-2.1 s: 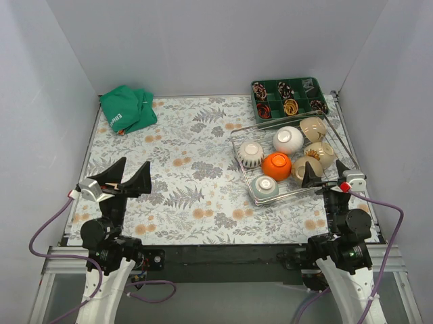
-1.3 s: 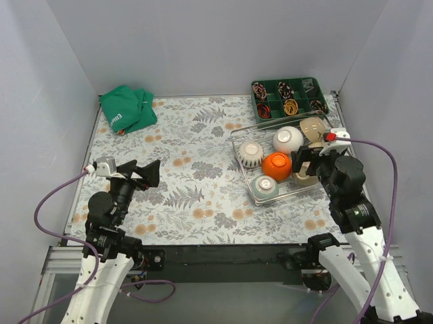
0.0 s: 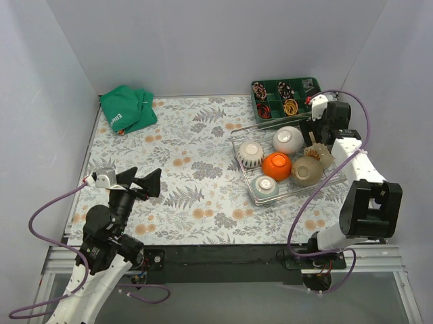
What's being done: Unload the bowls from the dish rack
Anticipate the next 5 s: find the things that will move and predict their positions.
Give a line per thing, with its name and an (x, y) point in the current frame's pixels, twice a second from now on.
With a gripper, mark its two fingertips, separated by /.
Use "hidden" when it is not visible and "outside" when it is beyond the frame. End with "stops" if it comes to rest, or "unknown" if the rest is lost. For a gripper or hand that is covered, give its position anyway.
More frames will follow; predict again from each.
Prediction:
beige bowl: (313, 129) (313, 129) (313, 129) (313, 129) hidden hidden hidden (311, 119) (272, 129) (244, 145) (233, 155)
robot's left gripper: (137, 167)/(160, 168) (137, 167)/(160, 168) (137, 167)/(160, 168) (137, 167)/(160, 168) (137, 167)/(160, 168) (137, 166)/(160, 168) (137, 167)/(160, 168) (146, 168)/(169, 169) (165, 156)/(186, 158) (192, 151)/(208, 151) (212, 154)/(225, 155)
robot's right gripper: (308, 138)/(330, 129) (305, 137)/(324, 128) (304, 135)/(322, 125) (303, 135)/(321, 124) (304, 134)/(319, 123) (307, 130)/(323, 120) (309, 126)/(327, 117) (300, 118)/(320, 114) (268, 128)/(284, 124) (243, 149)/(252, 147) (238, 152)/(243, 150)

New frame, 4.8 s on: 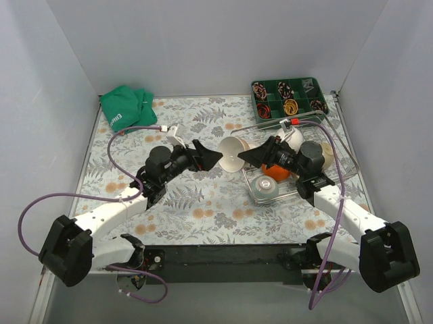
beige bowl: (233, 154) (232, 157) (230, 156) (208, 152) (174, 148) (166, 150) stops
robot's left gripper: (206, 153)/(222, 154) (219, 155)/(223, 155) (220, 154)/(221, 155) (192, 150)/(194, 150) (154, 150)/(155, 149) (153, 156)/(155, 155) (139, 149)/(160, 139) (152, 147)/(176, 145) (148, 155)/(174, 155) (144, 153)/(171, 152) (144, 153)/(171, 152)
robot's right gripper: (239, 153)/(245, 151) (238, 156)/(243, 155) (239, 158)/(245, 155) (247, 155)/(262, 150) (258, 162)/(277, 155) (259, 163)/(279, 157) (266, 164)/(288, 158) (289, 150)/(315, 146) (305, 146)/(328, 140) (305, 153)/(328, 146) (306, 154)/(328, 147)

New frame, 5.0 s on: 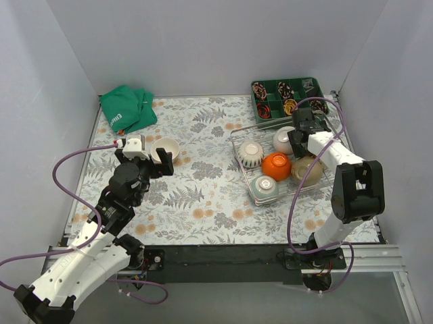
beige bowl with flower pattern: hidden hidden (319, 154) (317, 147) (307, 140) (273, 145) (250, 155) (243, 159) (238, 162) (224, 158) (179, 141)
robot's left gripper: (144, 153)/(171, 152) (144, 153)/(171, 153) (145, 153)/(171, 153) (146, 153)/(173, 153) (154, 154)/(180, 157) (177, 153)/(199, 156) (203, 150)/(221, 153) (221, 157)/(233, 159) (230, 159)/(231, 159) (212, 157)/(214, 157) (161, 143)/(162, 143)
robot's right gripper: (306, 154)/(328, 147) (308, 153)/(327, 147) (311, 149)/(330, 144) (308, 139)/(329, 136) (294, 131)/(315, 129) (270, 138)/(286, 137) (254, 147)/(263, 146) (246, 151)/(253, 151) (246, 154)/(252, 155) (250, 155)/(262, 152) (258, 159)/(275, 155)

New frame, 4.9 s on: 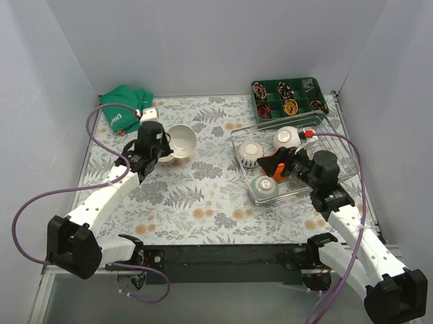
beige bowl with flower pattern: (181, 141) (165, 142) (165, 146) stops
robot's left gripper: (166, 144)/(168, 144) (150, 147)/(152, 146) (151, 151)/(153, 151) (152, 151)/(156, 150) (149, 148)/(155, 146) (150, 147)/(152, 146) (151, 148)/(152, 148) (152, 150)/(153, 150) (152, 150)/(158, 148) (141, 142)/(163, 136) (139, 149)/(164, 146)
robot's right gripper: (258, 158)/(274, 154) (259, 162)/(276, 156) (259, 163)/(276, 158) (259, 163)/(276, 158) (259, 164)/(276, 158) (259, 164)/(276, 158) (259, 164)/(276, 158) (259, 164)/(276, 158) (262, 162)/(280, 157) (276, 145)/(298, 144) (288, 134)/(308, 137)

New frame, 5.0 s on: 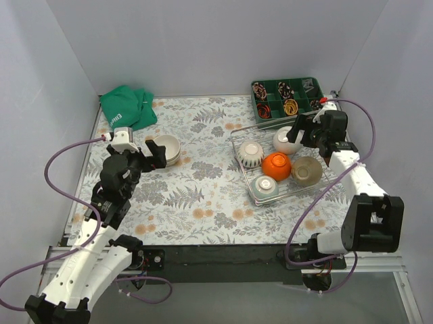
robot's left gripper: (139, 149)/(164, 146) (144, 153)/(169, 151) (145, 153)/(170, 152) (147, 153)/(172, 153) stops
robot's right gripper: (288, 134)/(308, 137) (286, 137)/(304, 141) (286, 135)/(304, 140) (285, 136)/(301, 140) (285, 137)/(300, 139) (288, 135)/(305, 135) (282, 134)/(301, 129) (282, 138)/(301, 131) (279, 139)/(297, 130) (276, 136)/(293, 125) (257, 138)/(271, 122)

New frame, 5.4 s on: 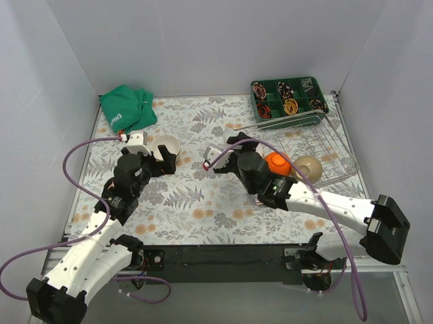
plain white bowl: (237, 140) (219, 161) (209, 171) (206, 173) (204, 176) (202, 177) (195, 162) (192, 157) (192, 156) (195, 156) (200, 157)
robot's left gripper: (151, 156)/(175, 155) (152, 158)/(176, 156) (163, 160)/(185, 157) (183, 174)/(199, 170) (190, 180)/(199, 177) (190, 179)/(191, 178) (182, 164)/(183, 164) (177, 158)/(178, 158) (177, 157)/(178, 157) (180, 158)/(181, 157) (186, 160)/(188, 159)
robot's right gripper: (230, 150)/(240, 132) (213, 175)/(214, 162) (205, 184)/(202, 174) (205, 184)/(200, 175) (203, 188)/(196, 180) (201, 190)/(194, 183) (205, 192)/(197, 184) (210, 190)/(214, 177) (209, 192)/(221, 172) (235, 172)/(255, 157) (253, 170)/(275, 159)

